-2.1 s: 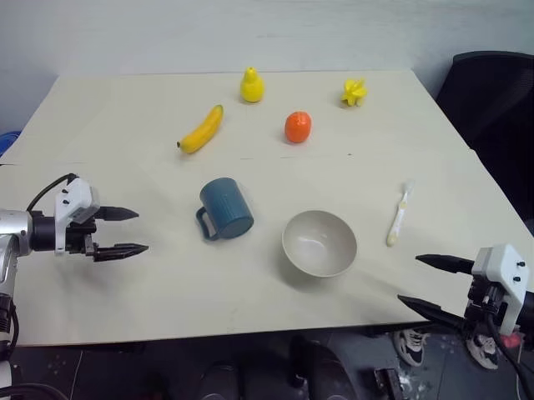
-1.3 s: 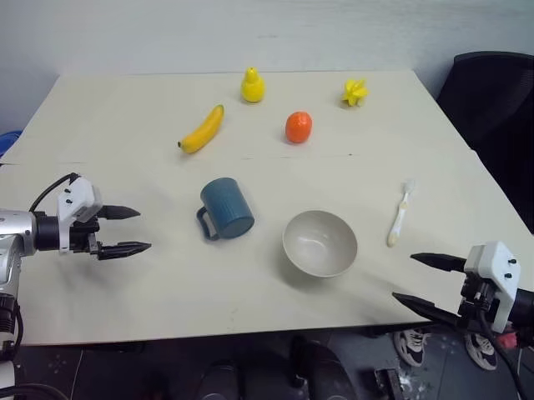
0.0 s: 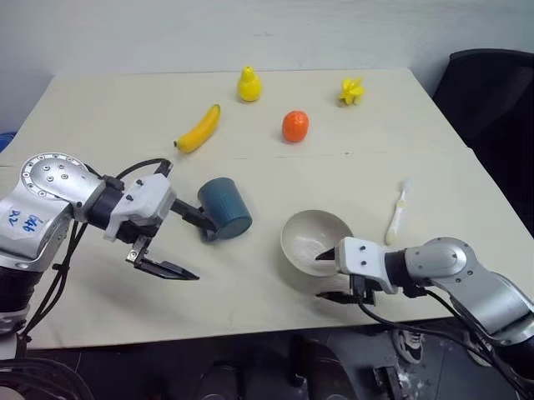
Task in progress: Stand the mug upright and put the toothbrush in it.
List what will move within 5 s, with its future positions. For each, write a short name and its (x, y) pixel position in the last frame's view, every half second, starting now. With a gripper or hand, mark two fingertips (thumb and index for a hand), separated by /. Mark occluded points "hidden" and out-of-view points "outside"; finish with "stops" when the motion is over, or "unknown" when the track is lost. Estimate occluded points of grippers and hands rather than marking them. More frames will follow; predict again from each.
blue mug: (223, 209) (224, 209) (227, 208) (221, 209) (221, 209) (223, 207) (226, 207) (232, 205) (238, 203) (249, 198) (265, 193)
beige bowl: (318, 243) (361, 224) (457, 216) (514, 262) (514, 263) (518, 263) (522, 264) hidden hidden hidden hidden
left gripper: (217, 230)/(200, 278) (237, 218)/(221, 267) (264, 204)/(248, 254) (271, 205)/(257, 253) (268, 201)/(256, 248) (254, 192)/(249, 236) (164, 192)/(187, 203) (188, 203)/(202, 210) (215, 210)/(219, 215) (232, 206)/(233, 211) (248, 193)/(248, 200)
right gripper: (315, 258)/(315, 295) (345, 253)/(343, 259) (425, 236)/(423, 240) (475, 236)/(475, 244) (458, 169)/(459, 181) (389, 190)/(386, 202) (318, 207)/(307, 247) (322, 212)/(313, 256) (326, 217)/(318, 264) (336, 215)/(323, 261) (353, 212)/(334, 254)
human hand: outside outside (499, 325)/(507, 334) (492, 318)/(498, 328) (488, 319)/(494, 328) (499, 318)/(502, 328) (498, 323)/(504, 331) (501, 325)/(506, 334) (504, 328)/(509, 337) stops

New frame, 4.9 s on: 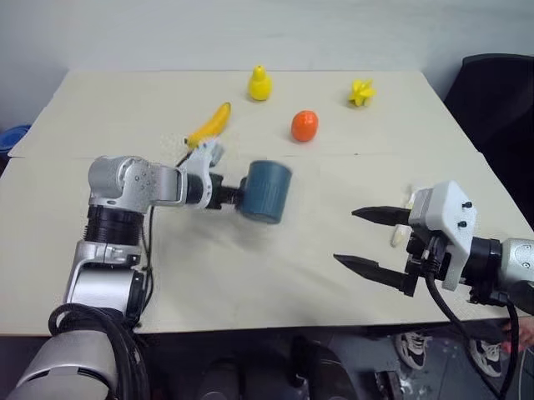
blue mug: (264, 192) (269, 201) (273, 209) (273, 209) (259, 209) (252, 209) (247, 208) (249, 209) (247, 213) stops
beige bowl: hidden hidden hidden hidden (521, 262) (514, 256) (512, 251) (509, 254) (502, 248) stops
white and yellow toothbrush: (405, 217) (405, 217) (405, 217) (406, 217) (394, 210) (381, 200) (329, 158) (220, 125) (228, 137) (229, 104) (228, 152)
left gripper: (248, 193)/(248, 199) (250, 193)/(253, 203) (240, 193)/(244, 208) (177, 181)/(184, 208) (240, 170)/(229, 216) (246, 164)/(235, 211) (219, 167)/(214, 210) (158, 162)/(165, 198) (161, 157)/(168, 195) (174, 152)/(181, 189) (178, 153)/(182, 189)
right gripper: (351, 212)/(333, 255) (362, 206)/(339, 245) (375, 200)/(348, 233) (400, 194)/(369, 215) (391, 191)/(389, 197) (370, 186)/(368, 192) (322, 147)/(319, 152) (212, 114)/(208, 118) (223, 131)/(220, 136) (222, 98)/(218, 103) (234, 147)/(230, 157)
human hand: (502, 330)/(509, 339) (502, 328)/(509, 338) (498, 327)/(508, 338) (500, 331)/(506, 339) outside (498, 307)/(506, 316) (484, 303)/(491, 312) (488, 305)/(494, 313) (486, 301)/(493, 308) (485, 303)/(491, 311) (482, 304)/(489, 311)

